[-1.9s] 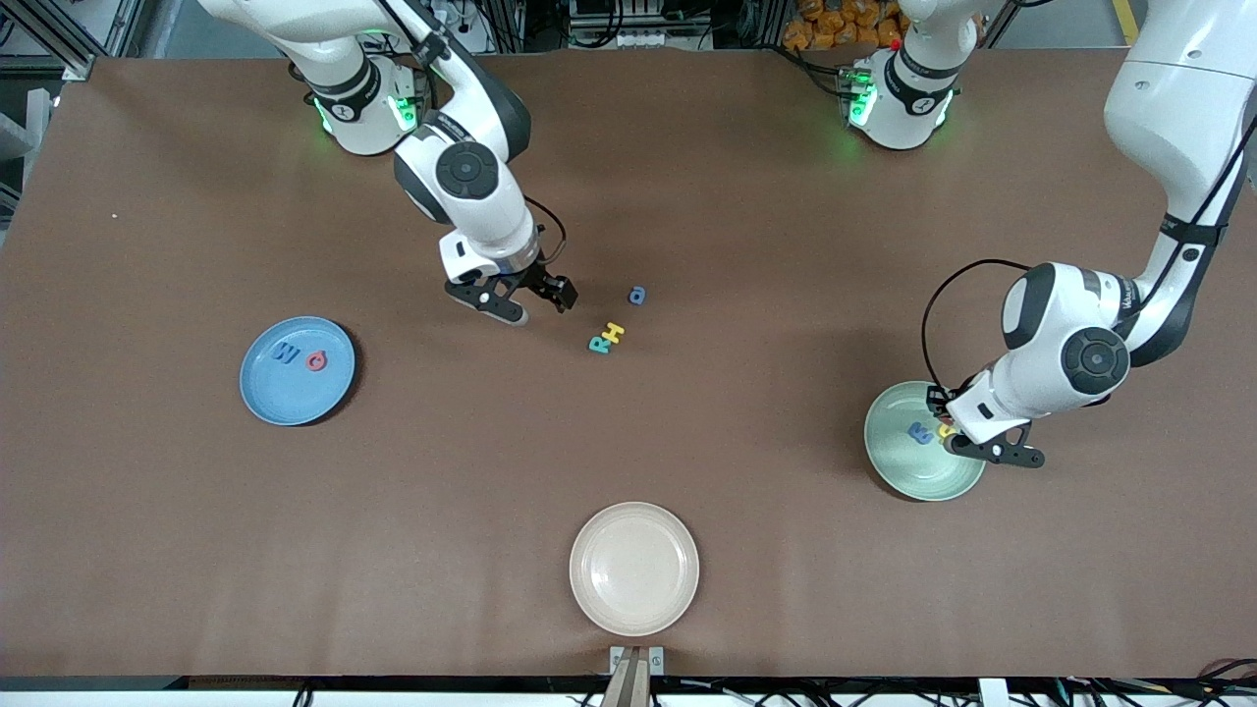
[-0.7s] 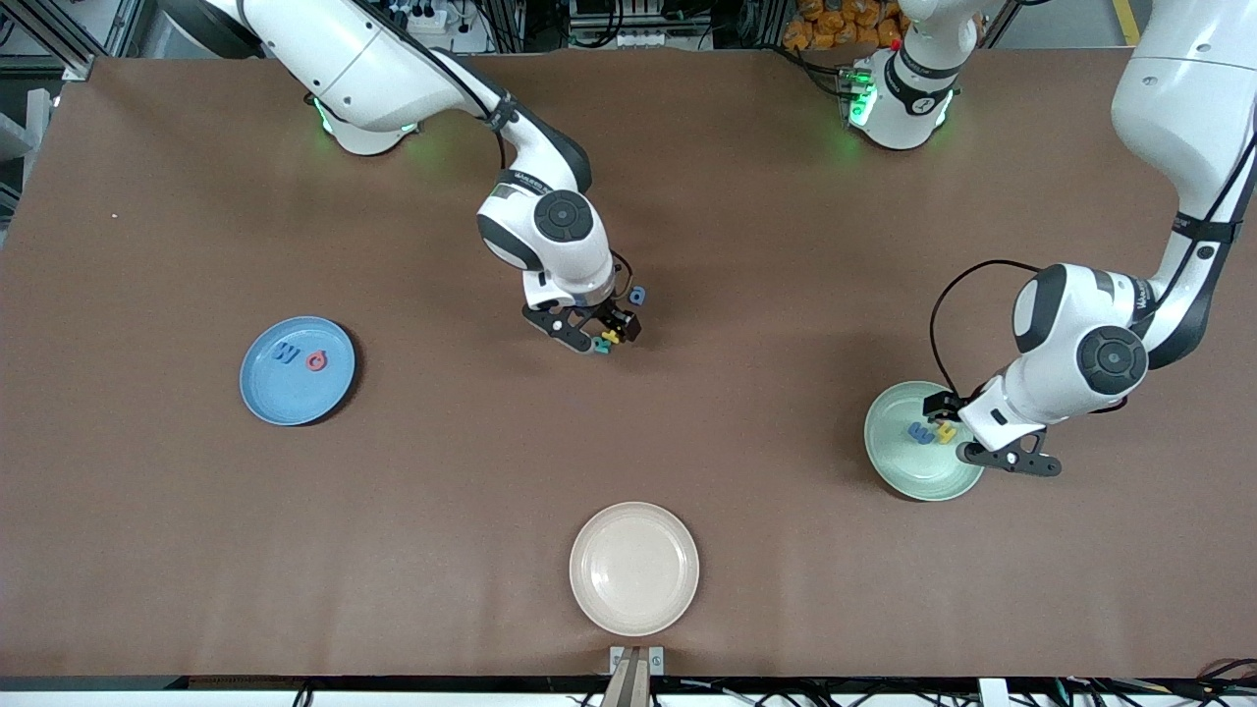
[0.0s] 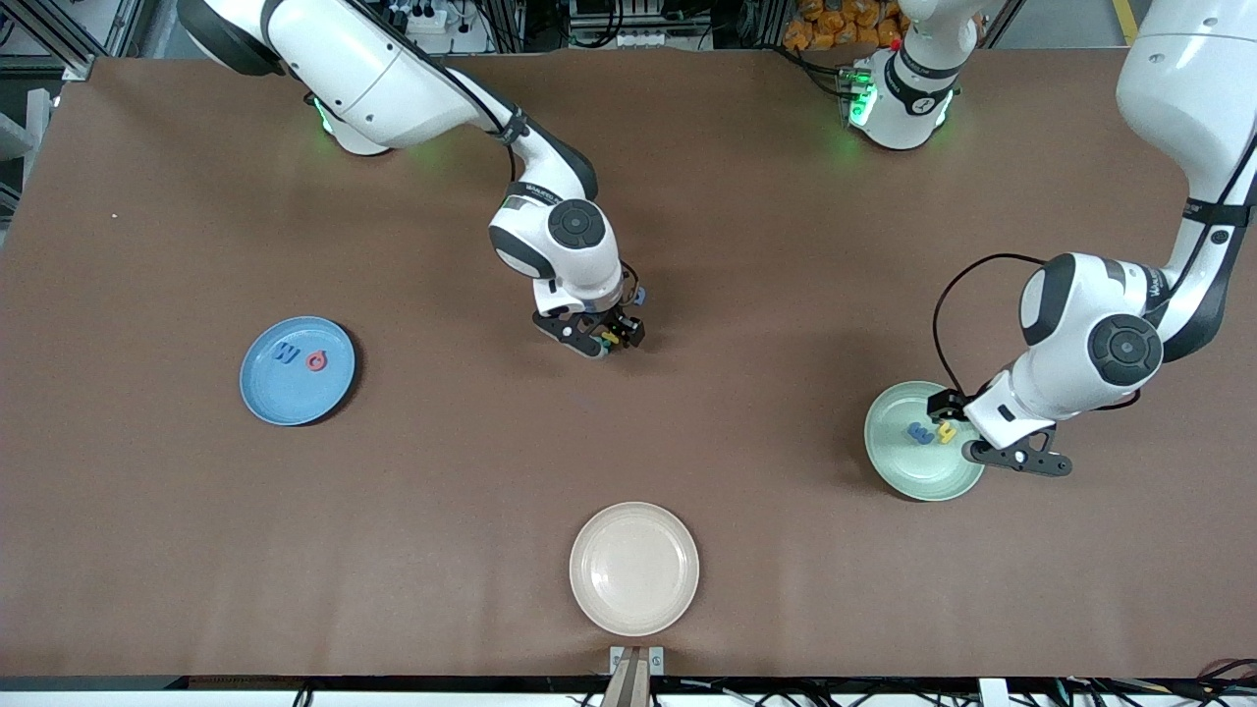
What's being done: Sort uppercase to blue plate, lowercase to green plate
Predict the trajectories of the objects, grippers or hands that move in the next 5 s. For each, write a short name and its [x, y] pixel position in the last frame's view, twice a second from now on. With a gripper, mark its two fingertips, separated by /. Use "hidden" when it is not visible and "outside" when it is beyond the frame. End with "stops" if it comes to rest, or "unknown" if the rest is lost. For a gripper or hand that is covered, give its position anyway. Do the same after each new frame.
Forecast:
yellow letter H: [613, 332] [612, 333] [611, 334] [611, 334] [604, 328] [590, 322] hidden hidden hidden hidden hidden
robot's left gripper: [937, 420]/[995, 430] [921, 399]/[980, 410] [875, 359]/[937, 366] [808, 319]/[870, 323] [765, 287]/[826, 286] [726, 259]/[783, 256] [707, 255]/[762, 252] [670, 233]/[724, 237] [649, 233]/[700, 246] [622, 244]/[673, 258] [609, 249]/[657, 265]
robot's right gripper: [589, 323]/[626, 343] [595, 327]/[621, 341] [600, 331]/[617, 340] [601, 334]/[616, 342] [592, 324]/[608, 332] [577, 313]/[595, 319] [512, 329]/[531, 332] [429, 356]/[451, 357] [357, 374]/[379, 373] [323, 378]/[345, 374] [290, 373]/[310, 368]

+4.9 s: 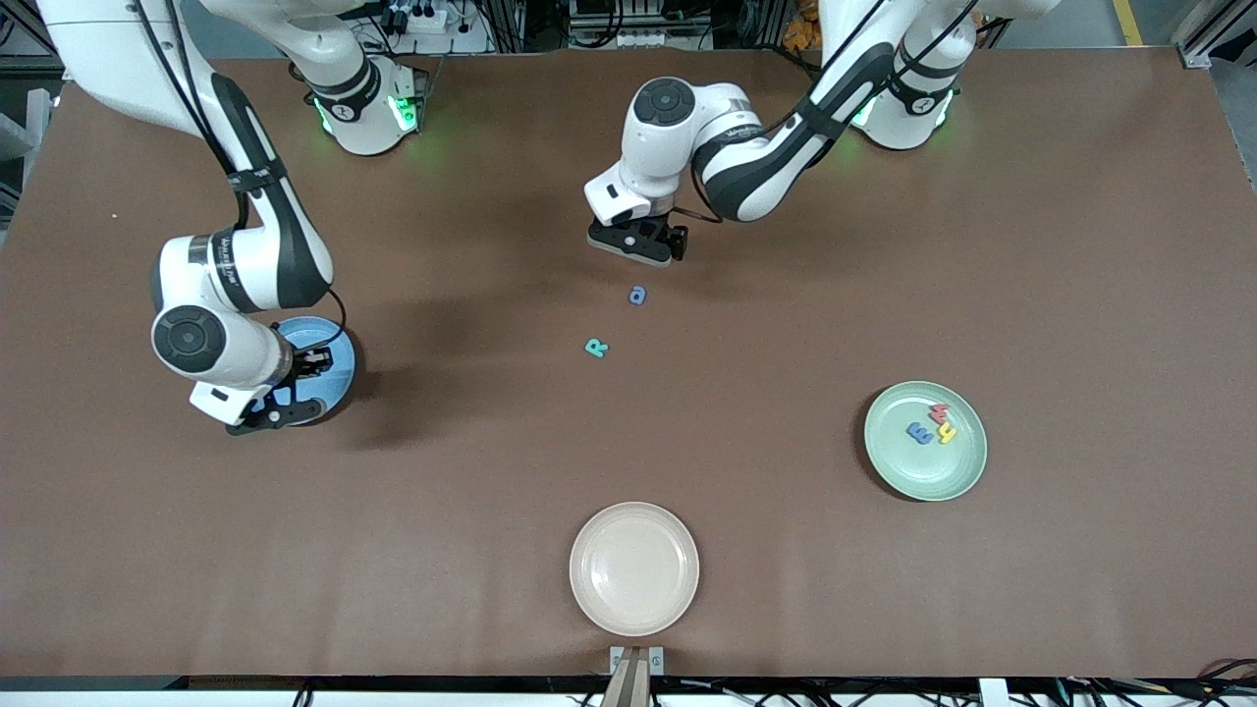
robot's left gripper: [609, 247]/[657, 263] [610, 260]/[657, 276] [609, 269]/[656, 284] [612, 274]/[656, 286] [612, 280]/[654, 291] [614, 282]/[653, 292] [618, 285]/[651, 293] [622, 289]/[651, 296] [633, 295]/[647, 298] [644, 309]/[658, 311] [692, 339]/[708, 339]
robot's right gripper: [293, 375]/[313, 370] [281, 359]/[301, 354] [285, 334]/[303, 328] [294, 329]/[312, 323] [288, 331]/[317, 322] [294, 323]/[326, 315] [309, 319]/[342, 312] [327, 321]/[362, 317] [374, 320]/[410, 321] [441, 308]/[476, 314] [494, 302]/[528, 312]

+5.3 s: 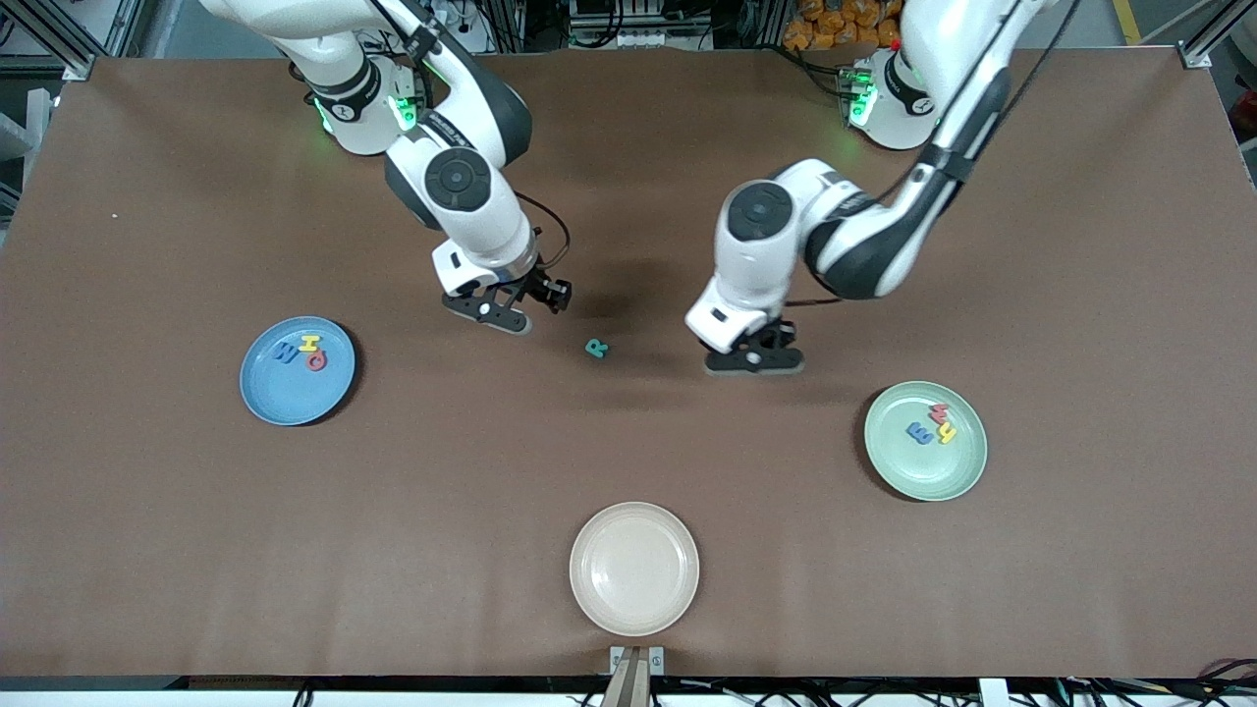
robot's left gripper: [734, 362]/[751, 361] [848, 404]/[866, 403] [927, 421]/[944, 419] [918, 421]/[938, 418] [941, 438]/[999, 430] [991, 404]/[1066, 394] [1005, 378]/[1083, 369] [1042, 339]/[1126, 334] [1051, 327]/[1137, 322] [1043, 314]/[1128, 309] [1027, 299]/[1108, 295]
robot's right gripper: [522, 297]/[555, 308] [560, 290]/[598, 304] [572, 302]/[610, 316] [568, 331]/[603, 346] [576, 344]/[610, 358] [581, 347]/[608, 358] [577, 350]/[604, 361] [583, 353]/[601, 360] [583, 354]/[600, 361] [578, 360]/[596, 367] [554, 372]/[573, 377]

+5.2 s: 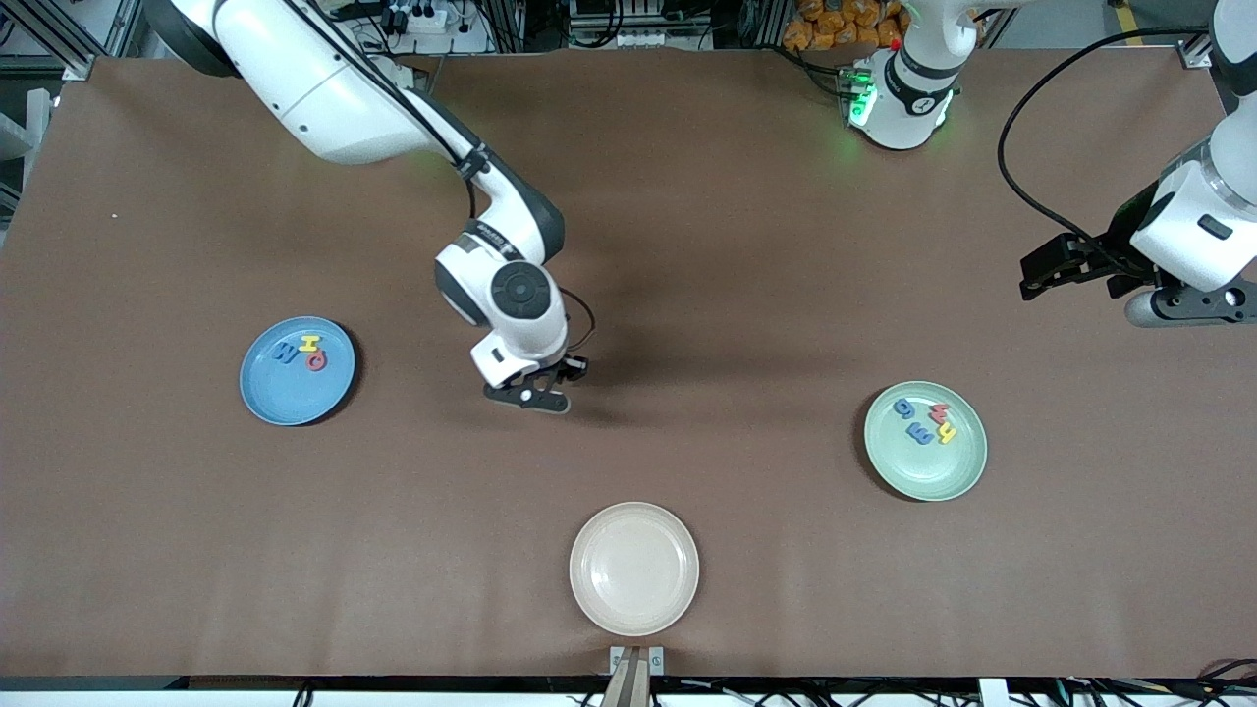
robot's left gripper: [1026, 294]/[1106, 291] [1034, 294]/[1114, 289] [1043, 294]/[1125, 289] stops
robot's right gripper: [539, 374]/[559, 378] [477, 390]/[498, 390] [428, 400]/[450, 397] [369, 396]/[392, 391] [300, 389]/[321, 381] [315, 367]/[334, 360] [320, 364]/[342, 356] [313, 365]/[347, 352] [278, 372]/[326, 357] [195, 360]/[254, 347] [123, 350]/[193, 340]

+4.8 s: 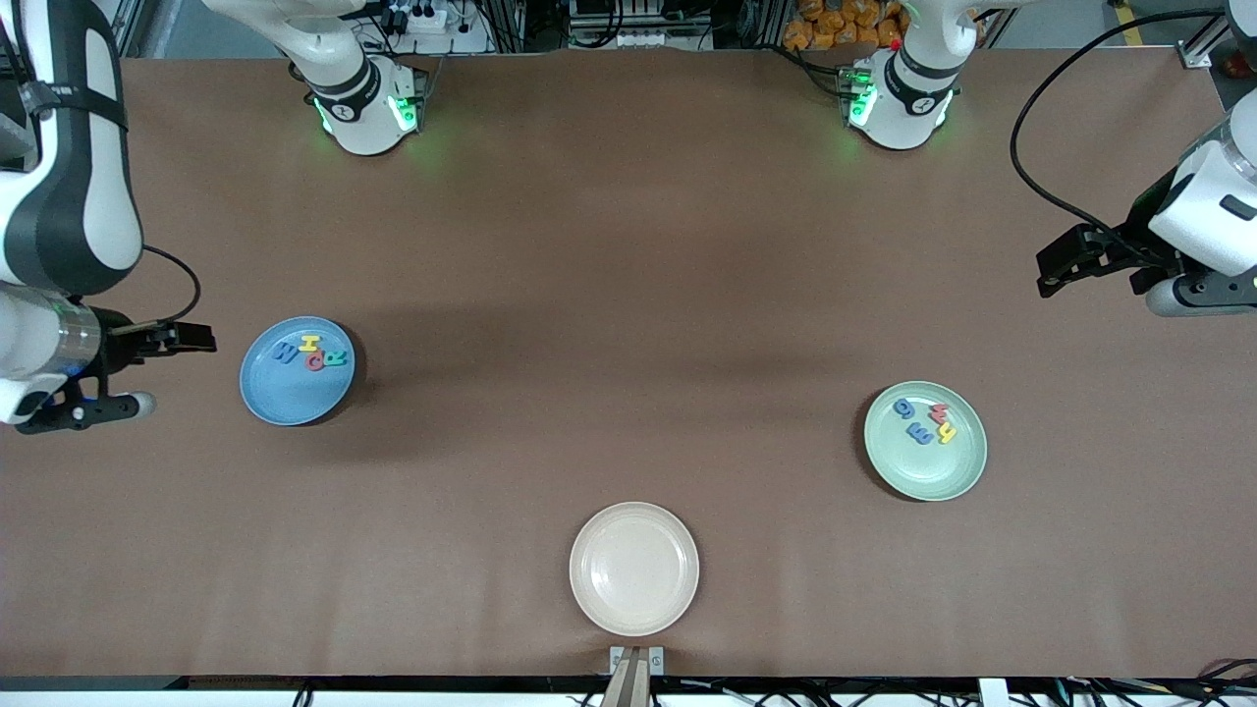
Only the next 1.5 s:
robot's right gripper: [143, 355]/[209, 344] [91, 335]/[165, 327] [63, 312]/[142, 305] [60, 307]/[139, 301]

